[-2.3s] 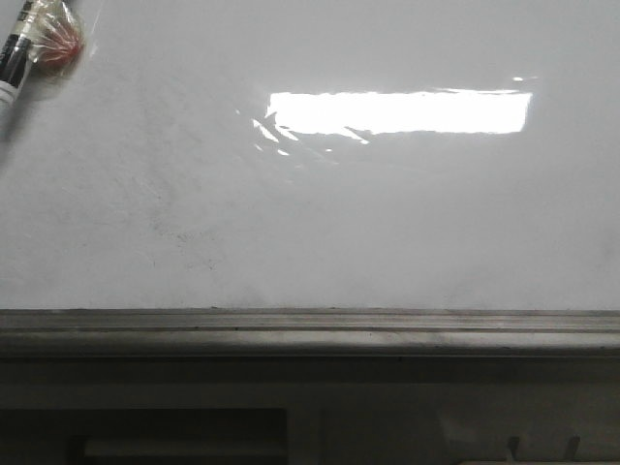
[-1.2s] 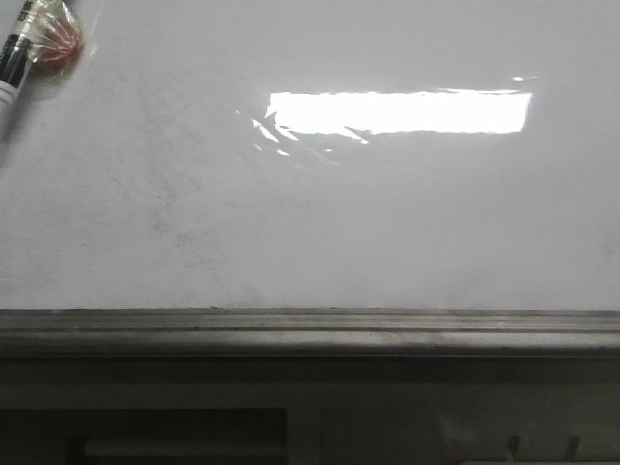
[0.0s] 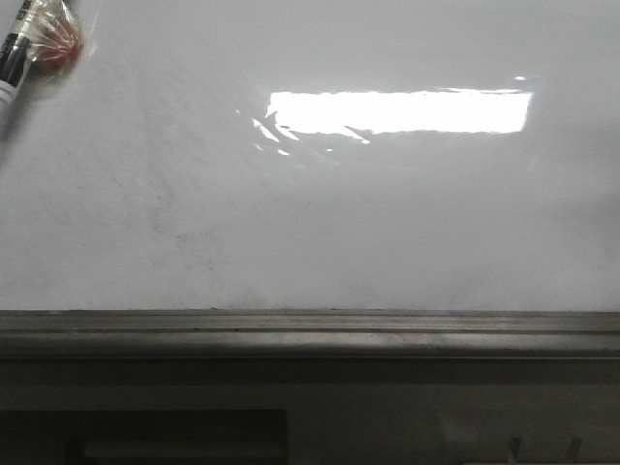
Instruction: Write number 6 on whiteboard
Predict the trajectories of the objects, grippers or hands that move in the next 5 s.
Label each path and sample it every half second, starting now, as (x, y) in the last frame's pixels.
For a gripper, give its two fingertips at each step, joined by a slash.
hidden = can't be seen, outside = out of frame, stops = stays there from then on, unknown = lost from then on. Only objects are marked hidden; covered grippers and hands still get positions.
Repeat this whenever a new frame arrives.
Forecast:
black and white marker with taped red magnet: (27, 37) (27, 37) (27, 37) (40, 22) (76, 23) (218, 83) (265, 85) (273, 81) (289, 61) (318, 27) (368, 8)
left gripper: outside outside (34, 56)/(14, 74) (32, 59)/(14, 52) (51, 85)/(34, 53) (172, 178)/(156, 132) (221, 174)/(203, 131) (230, 167)/(210, 124) (223, 172)/(201, 126) outside outside
right gripper: outside outside outside outside outside (454, 0)/(470, 22) (341, 4)/(382, 48) (289, 22)/(333, 74) (319, 26)/(347, 50) (353, 0)/(376, 17) (405, 0)/(422, 0)

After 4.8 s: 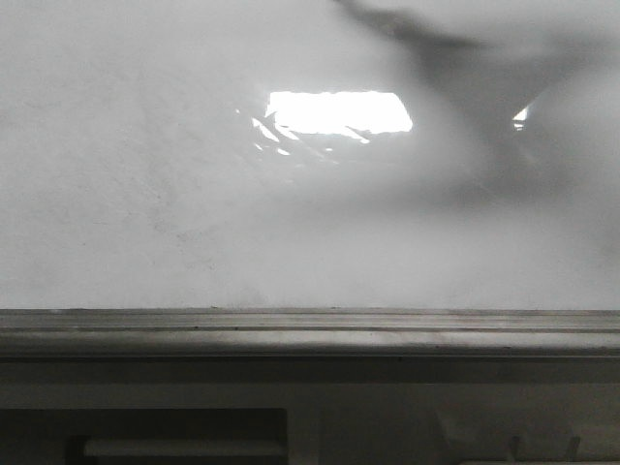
black and white marker with taped red magnet: hidden (412, 21) (374, 17) (329, 8) (331, 7) (348, 13) (351, 21) (333, 28) (226, 21) (119, 14) (59, 15)
left gripper: outside outside outside outside (314, 30)/(281, 26) (341, 46)/(300, 34) (321, 59)/(294, 46) (315, 74)/(290, 49) (231, 45)/(198, 32) (146, 17)/(106, 16) (97, 4)/(43, 13)
right gripper: outside (442, 6)/(464, 14) (411, 4)/(434, 9) outside outside outside (408, 0)/(435, 1) (415, 0)/(441, 6) outside outside outside

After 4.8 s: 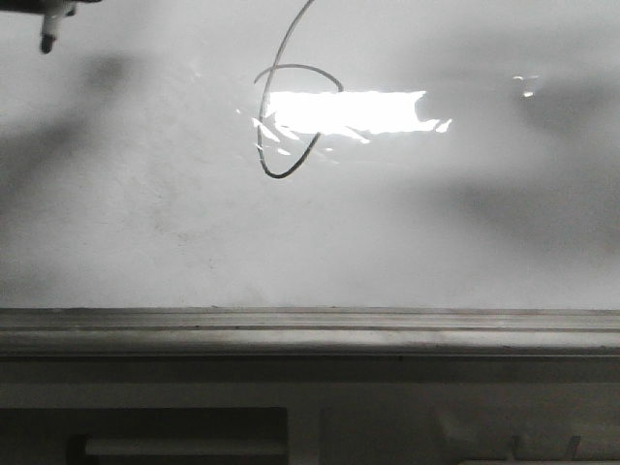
black and white marker with taped red magnet: (55, 10) (65, 24) (75, 37) (83, 48) stops
left gripper: (95, 0)/(50, 6) (99, 10)/(33, 24) (103, 19)/(16, 42) (107, 27)/(2, 56) outside outside outside outside outside outside outside

